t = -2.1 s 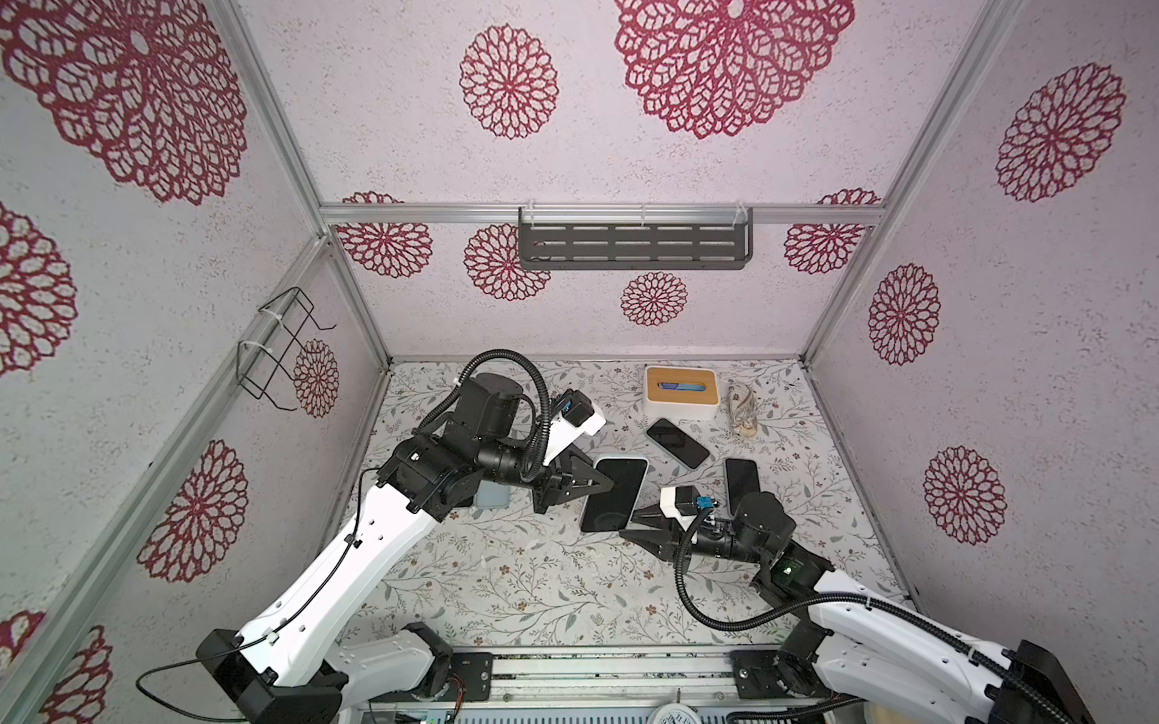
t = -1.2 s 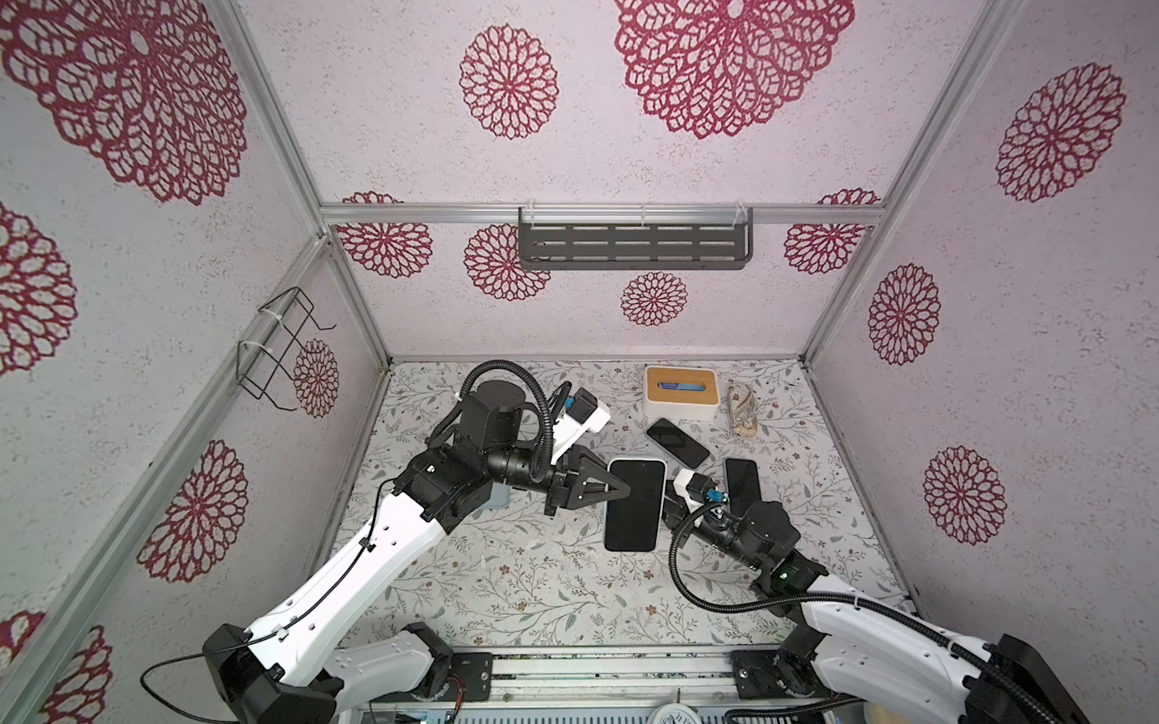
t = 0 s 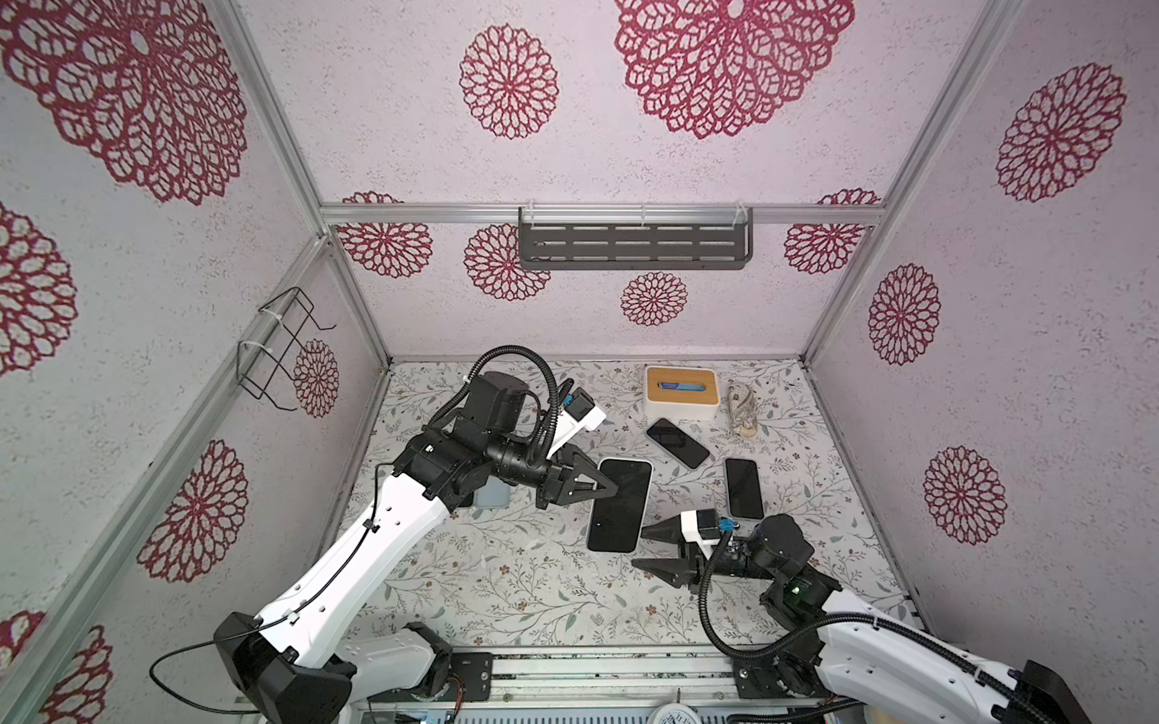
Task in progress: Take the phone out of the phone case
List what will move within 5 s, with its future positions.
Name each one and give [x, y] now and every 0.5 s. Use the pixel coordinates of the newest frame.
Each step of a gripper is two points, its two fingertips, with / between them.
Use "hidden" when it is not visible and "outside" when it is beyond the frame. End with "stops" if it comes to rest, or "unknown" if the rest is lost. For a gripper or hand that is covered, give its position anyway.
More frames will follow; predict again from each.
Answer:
black smartphone: [619, 505] [619, 505] [618, 506] [618, 506] [622, 502] [627, 495] [636, 491] [645, 485] [644, 477] [633, 462] [629, 454]
light blue phone case: [619, 505] [619, 505] [618, 506] [618, 506] [622, 502] [627, 495] [636, 491] [645, 485] [644, 477] [633, 462] [629, 454]
robot's left gripper: [614, 486]/[615, 490] [614, 486]/[615, 490] [614, 488]/[615, 492] [614, 488]/[615, 491] [616, 485]/[616, 489] [626, 475]/[626, 478] [638, 469]/[639, 471] [653, 463]/[654, 463] [640, 454]/[641, 454] [619, 426]/[620, 425] [624, 429]/[626, 428]
robot's right gripper: [632, 563]/[632, 535] [629, 569]/[627, 541] [627, 563]/[624, 538] [625, 557]/[624, 542] [625, 554]/[624, 545] [626, 551]/[626, 542] [630, 545]/[631, 537] [635, 535]/[636, 529] [658, 534]/[670, 505] [644, 532]/[650, 505] [632, 524]/[637, 501]

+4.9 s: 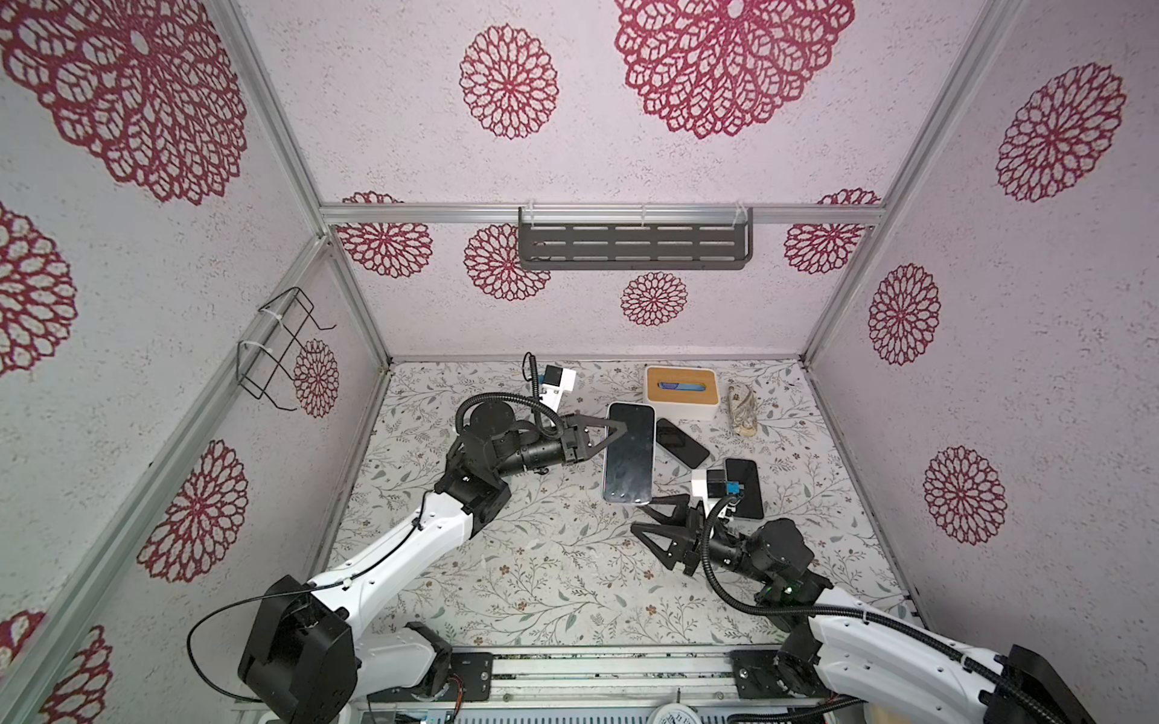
black smartphone: [628, 454] [629, 451] [630, 449] [631, 447] [632, 448] [633, 455] [636, 470] [637, 485] [636, 500] [636, 510] hidden
light blue phone case: [628, 454] [629, 451] [630, 449] [631, 447] [632, 448] [633, 455] [636, 470] [637, 485] [636, 500] [636, 510] hidden
robot's left gripper: [624, 428]/[625, 427] [625, 428]/[627, 428] [626, 427]/[627, 426] [625, 424]/[626, 423] [628, 425]/[629, 424] [630, 437]/[631, 436] [630, 447]/[633, 445] [621, 470]/[635, 462] [619, 489]/[648, 496] [631, 511]/[660, 535] [626, 510]/[645, 529]
robot's right gripper: [632, 526]/[637, 503] [640, 507]/[644, 487] [639, 505]/[643, 485] [639, 501]/[643, 482] [640, 499]/[643, 482] [645, 491]/[648, 479] [645, 494]/[645, 493] [647, 509]/[647, 508] [644, 520]/[644, 520] stops

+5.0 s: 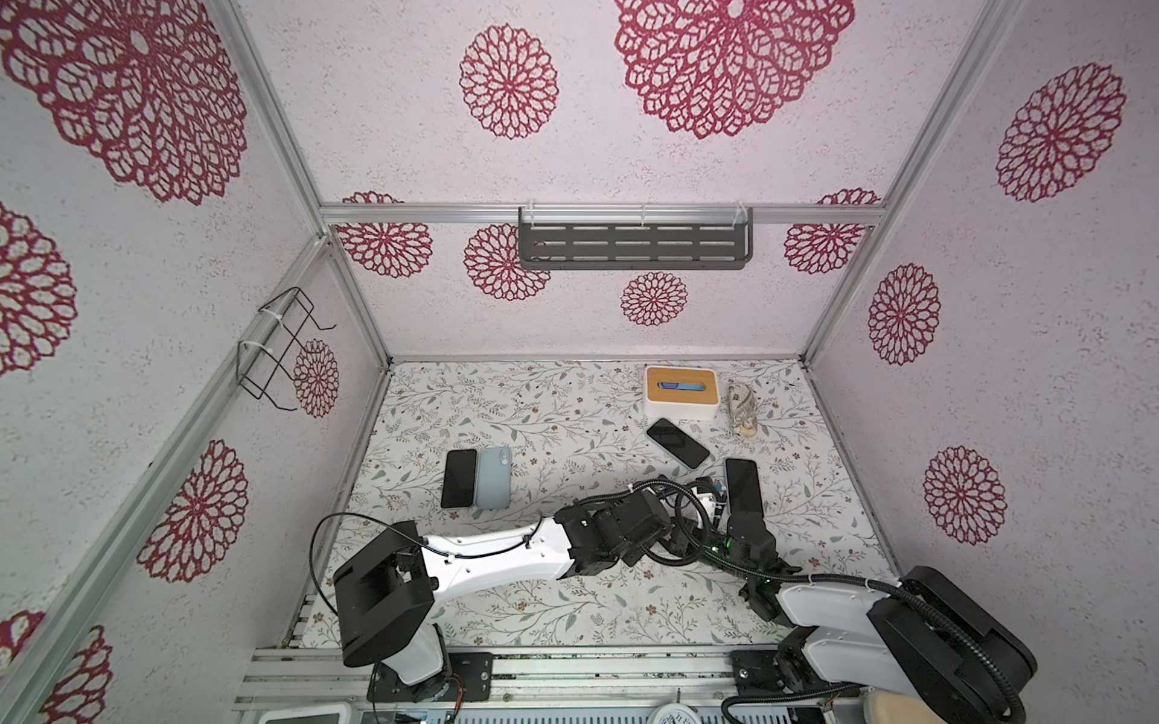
light blue phone case: hidden hidden hidden [621, 501] [620, 503] [618, 503] [618, 503] [618, 501] [609, 491] [590, 485] [562, 476]
robot's left gripper: [626, 510]/[646, 530] [631, 519]/[635, 524] [609, 506]/[614, 510] [541, 491]/[545, 495] [535, 485]/[538, 488] [535, 482]/[537, 485] [534, 486]/[541, 499] [526, 476]/[544, 503] [501, 465]/[538, 488] [435, 472]/[489, 466] [427, 483]/[483, 474]
robot's right gripper: [643, 523]/[643, 523] [642, 524]/[642, 524] [644, 526]/[645, 526] [641, 512]/[642, 513] [628, 519]/[629, 519] [624, 516]/[625, 516] [628, 517]/[628, 518] [628, 514]/[629, 514] [624, 507]/[625, 507] [596, 500]/[597, 500] [568, 490]/[570, 490]

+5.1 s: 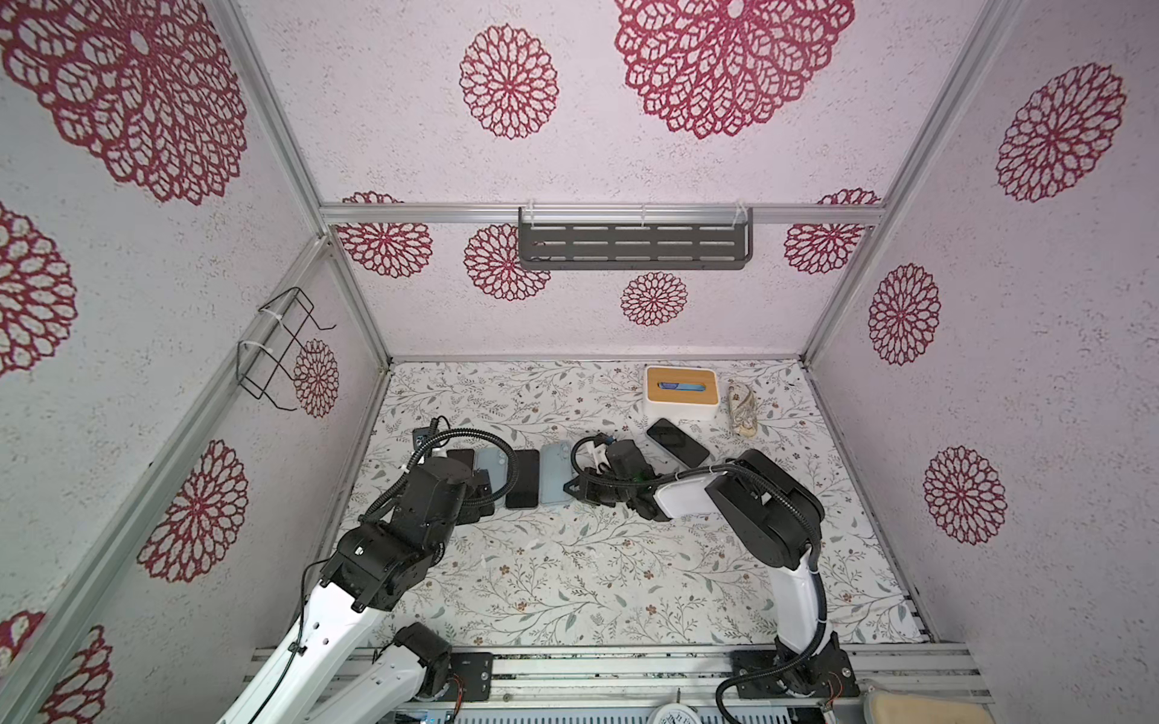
black smartphone in pale case: [677, 442] [677, 442] hidden [677, 442] [677, 442] [676, 444] [672, 453] [669, 462] stops
robot's left gripper: [428, 484]/[484, 475] [441, 485]/[494, 475] [492, 477]/[537, 473] [515, 475]/[557, 472] [516, 475]/[558, 472] [515, 475]/[557, 472] [530, 471]/[568, 465] [569, 475]/[598, 458] [607, 488]/[626, 466] [595, 458]/[627, 441] [587, 467]/[622, 451]
robot's right gripper: [564, 488]/[565, 488] [556, 477]/[584, 481] [623, 454]/[663, 440] [669, 463]/[704, 442] [674, 457]/[706, 439] [672, 459]/[699, 441] [669, 463]/[692, 448] [666, 487]/[692, 474] [665, 481]/[697, 470] [668, 494]/[703, 480] [666, 490]/[693, 477]

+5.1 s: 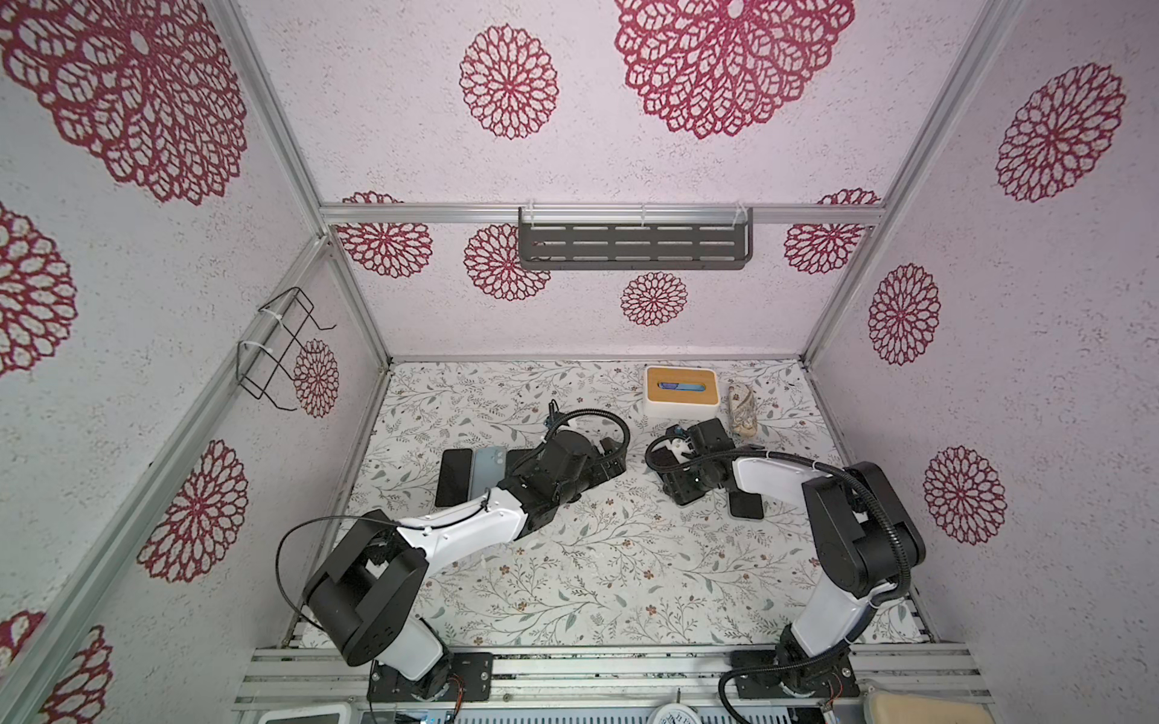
black smartphone in pale case: [668, 469] [662, 476] [654, 484] [633, 471] [604, 443] [589, 429] [593, 432] [598, 437] [602, 440] [602, 439] [587, 429]
robot's left gripper: [590, 466]/[625, 449] [604, 484]/[635, 461] [622, 492]/[646, 465] [636, 487]/[642, 479] [618, 438]/[621, 436] [573, 423]/[575, 421] [582, 423]/[583, 421] [579, 421]/[581, 419] [586, 424]/[587, 422] [585, 424]/[586, 421] [594, 424]/[596, 421]
robot's right gripper: [666, 490]/[691, 478] [661, 498]/[686, 488] [646, 501]/[669, 495] [640, 507]/[661, 503] [649, 490]/[668, 481] [631, 488]/[633, 477] [620, 487]/[618, 479] [624, 498]/[622, 488] [615, 491]/[614, 485] [614, 485]/[613, 483] [619, 479]/[620, 478]

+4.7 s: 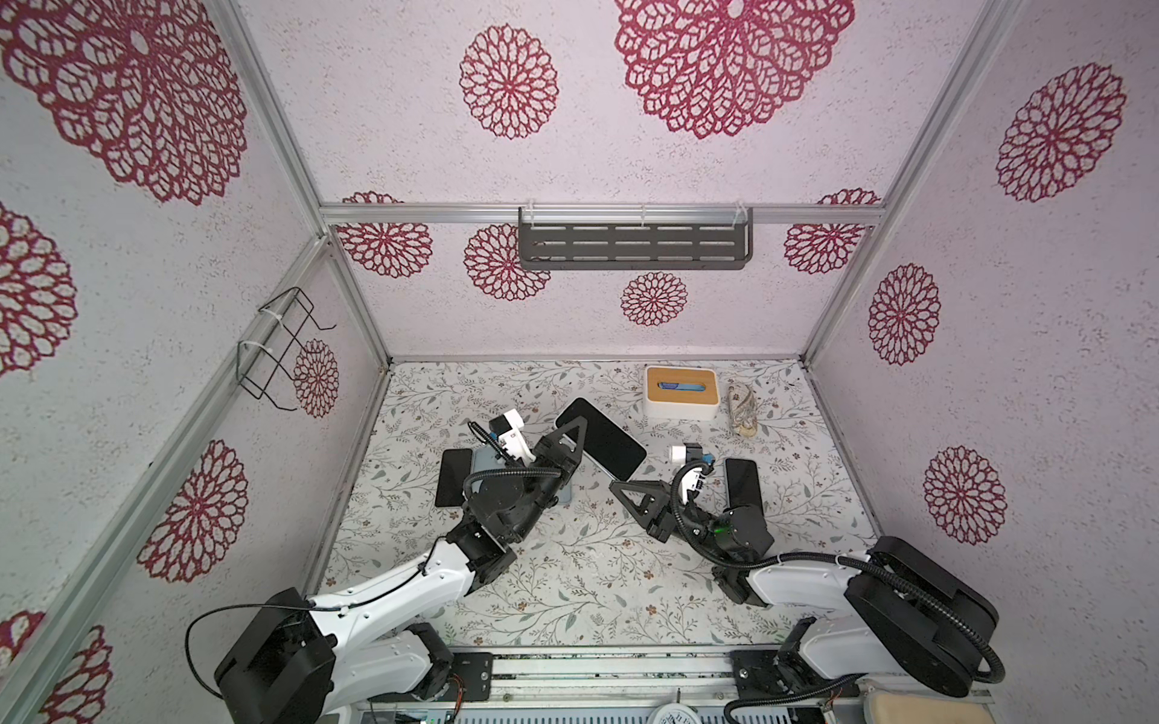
black smartphone in pale case: [601, 438] [581, 425] [582, 439] [593, 466] [599, 476] [601, 474] [613, 479] [610, 459] [609, 439] [616, 438] [623, 439]
robot's left gripper: [585, 424]/[586, 421] [589, 427]/[590, 424] [589, 407]/[592, 407] [607, 447]/[609, 449] [611, 451]/[613, 454] [616, 452]/[618, 454] [631, 457]/[632, 459] [640, 458]/[641, 457] [610, 410]/[611, 409] [617, 412]/[618, 410] [624, 413]/[625, 412]
robot's right gripper: [612, 485]/[612, 483] [631, 476]/[633, 473] [619, 543]/[625, 506] [605, 542]/[605, 507] [600, 539]/[598, 513] [598, 529]/[597, 527] [604, 535]/[604, 531] [623, 517]/[628, 502] [621, 512]/[628, 488] [615, 500]/[621, 481] [623, 494]/[627, 478]

